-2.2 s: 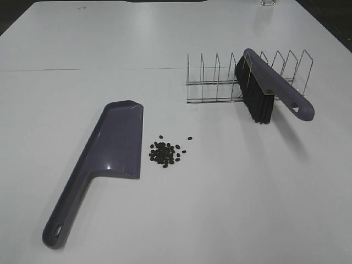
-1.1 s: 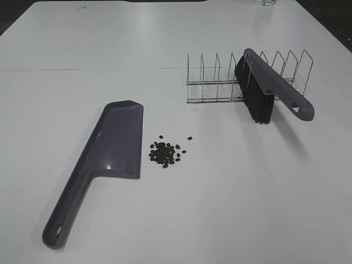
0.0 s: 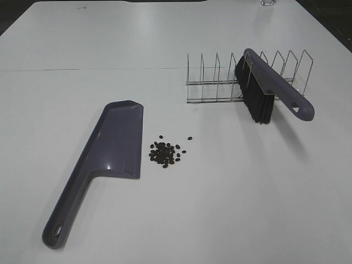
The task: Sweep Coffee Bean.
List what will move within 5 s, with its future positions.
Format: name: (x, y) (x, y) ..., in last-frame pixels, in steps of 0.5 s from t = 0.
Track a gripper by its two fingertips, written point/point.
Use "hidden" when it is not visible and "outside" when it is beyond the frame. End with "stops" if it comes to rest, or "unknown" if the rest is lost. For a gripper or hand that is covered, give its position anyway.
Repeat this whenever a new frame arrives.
left gripper: outside outside outside outside outside outside outside outside (32, 193)/(80, 197) (46, 195)/(89, 197) (57, 193)/(91, 194)

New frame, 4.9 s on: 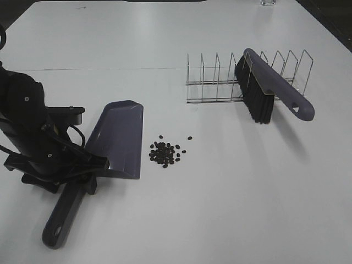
dark gray dustpan: (101, 162) (101, 162) (100, 162) (90, 155) (87, 153) (86, 152) stops
left gripper: (55, 193)/(92, 194) (62, 193)/(86, 195) (61, 193)/(84, 196) (48, 185)/(71, 189) (44, 182)/(68, 187) stops
right gripper: outside outside outside outside outside outside outside outside (299, 60)/(348, 65) (267, 61)/(314, 67) (248, 76)/(286, 80)

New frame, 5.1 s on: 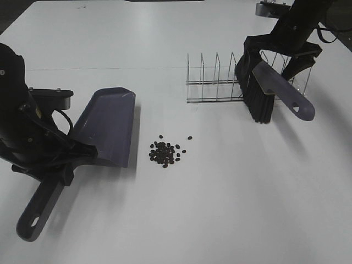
dark gray dustpan: (85, 150) (85, 150) (85, 150) (86, 150) (86, 151) (92, 162) (98, 168) (106, 164) (105, 164) stops
gray hand brush with black bristles: (267, 88) (267, 88) (266, 87) (274, 86) (298, 81) (296, 92) (277, 114) (266, 134) (241, 145) (217, 157) (159, 162)
left gripper: (45, 182)/(69, 185) (45, 182)/(69, 185) (45, 182)/(69, 185) (45, 182)/(69, 186) (47, 183)/(71, 186) (50, 192)/(74, 196) (56, 194)/(78, 200) (65, 190)/(86, 196) (64, 190)/(85, 197) stops
right gripper: (245, 78)/(283, 81) (249, 90)/(278, 89) (256, 92)/(274, 89) (262, 90)/(281, 86) (282, 84)/(304, 80) (281, 99)/(304, 94) (260, 119)/(281, 113) (252, 137)/(271, 131) (227, 148)/(246, 143) (201, 159)/(221, 155) (143, 158)/(165, 157)

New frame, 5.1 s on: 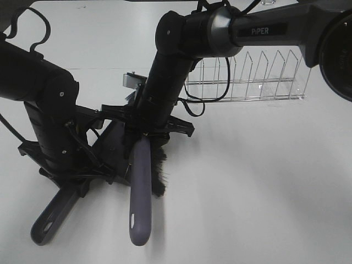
gray hand brush with black bristles: (143, 163) (135, 132) (150, 108) (173, 84) (238, 99) (299, 117) (303, 135) (291, 127) (282, 114) (272, 101) (269, 95)
right gripper: (127, 158)/(149, 157) (121, 131)/(146, 130) (138, 110)/(161, 107) (159, 86)/(184, 82) (221, 101)/(246, 95) (287, 122)/(312, 116) (297, 145)/(320, 139) (280, 132)/(301, 127) (270, 118)/(291, 114) (263, 105)/(283, 102) (260, 100)/(280, 98)

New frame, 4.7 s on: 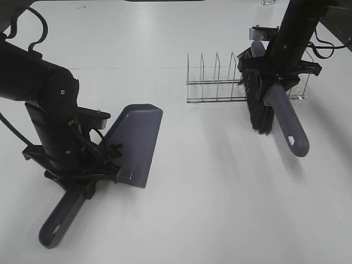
dark gray dustpan: (108, 166) (108, 166) (108, 166) (108, 166) (113, 161) (123, 152) (126, 149) stops
gray hand brush with black bristles: (269, 96) (269, 95) (267, 93) (264, 90) (263, 89) (265, 90) (266, 90) stops
pile of coffee beans: (107, 157) (108, 158) (108, 158) (108, 158) hidden hidden hidden hidden (118, 148) stops
left gripper: (68, 192)/(89, 199) (68, 192)/(90, 199) (69, 193)/(90, 200) (69, 193)/(90, 200) (75, 188)/(96, 195) (87, 181)/(107, 185) (78, 165)/(104, 168) (58, 144)/(92, 146) (39, 124)/(81, 124) outside outside
right gripper: (260, 101)/(281, 98) (260, 100)/(280, 97) (256, 98)/(278, 95) (246, 94)/(275, 92) (241, 87)/(273, 85) (239, 75)/(273, 75) (254, 67)/(292, 68) (278, 59)/(319, 63) (303, 52)/(346, 58) outside outside

